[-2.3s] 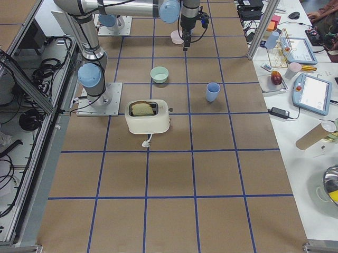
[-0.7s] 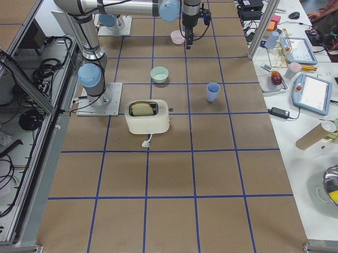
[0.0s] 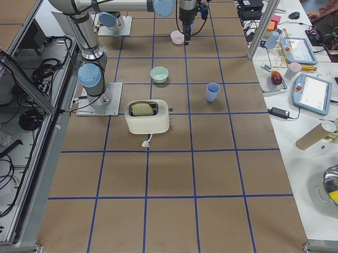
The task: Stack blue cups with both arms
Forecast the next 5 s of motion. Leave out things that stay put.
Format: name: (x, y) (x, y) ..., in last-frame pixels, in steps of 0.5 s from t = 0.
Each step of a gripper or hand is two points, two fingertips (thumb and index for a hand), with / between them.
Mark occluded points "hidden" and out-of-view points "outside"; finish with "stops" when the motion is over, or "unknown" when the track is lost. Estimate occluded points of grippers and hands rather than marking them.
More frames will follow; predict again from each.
blue cup: (213, 92) (213, 92) (213, 92) (212, 92) (212, 92) (212, 92) (212, 92) (212, 92) (212, 85) (209, 65) (206, 45)
blue cup: (189, 27) (189, 27) (194, 29) (199, 31) (205, 33) (203, 42) (202, 51) stops
robot's left gripper: (192, 13)/(193, 19) (191, 22)/(192, 28) (191, 26)/(192, 27) (201, 22)/(201, 23) (207, 32)/(208, 33) (205, 45)/(205, 45) (203, 51)/(203, 51) (203, 48)/(204, 51) (202, 25)/(206, 32) outside/(183, 7) outside
robot's right gripper: (185, 34)/(186, 45) (189, 39)/(190, 50) (201, 61)/(203, 73) (210, 74)/(213, 85) (211, 83)/(215, 95) (213, 88)/(217, 99) (213, 89)/(215, 101) (212, 93)/(213, 100) (214, 94)/(214, 95) (217, 72)/(217, 72) (209, 43)/(209, 44)

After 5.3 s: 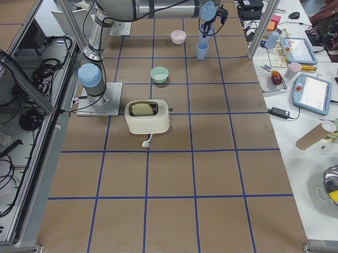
blue cup: (205, 34) (205, 34) (204, 35) (204, 38) (204, 40) (204, 43) stops
person's hand: (311, 19)/(308, 16) (305, 17)/(300, 12) (300, 15)/(293, 10) (299, 16)/(292, 12) (298, 17)/(292, 14) stops
robot's right gripper: (204, 37)/(204, 37) (203, 36)/(202, 37) (203, 38)/(203, 39) (203, 40)/(203, 41) (204, 41)/(203, 42) (207, 40)/(206, 44) (208, 33)/(206, 42) (204, 27)/(204, 37) (194, 25)/(196, 35) (189, 31)/(190, 41) (188, 33)/(189, 43)

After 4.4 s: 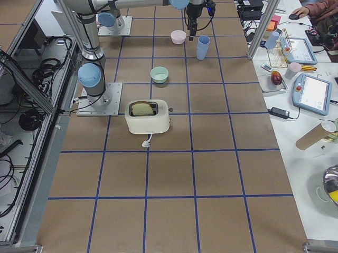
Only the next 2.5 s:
person's hand: (298, 17)/(292, 15) (298, 17)/(292, 15) (298, 17)/(292, 15) (303, 18)/(297, 15) (307, 18)/(303, 15) (310, 18)/(307, 15)
robot's right gripper: (189, 31)/(191, 41) (188, 33)/(189, 43) (188, 33)/(189, 43) (182, 31)/(183, 41) (180, 30)/(180, 40) (180, 30)/(180, 40)

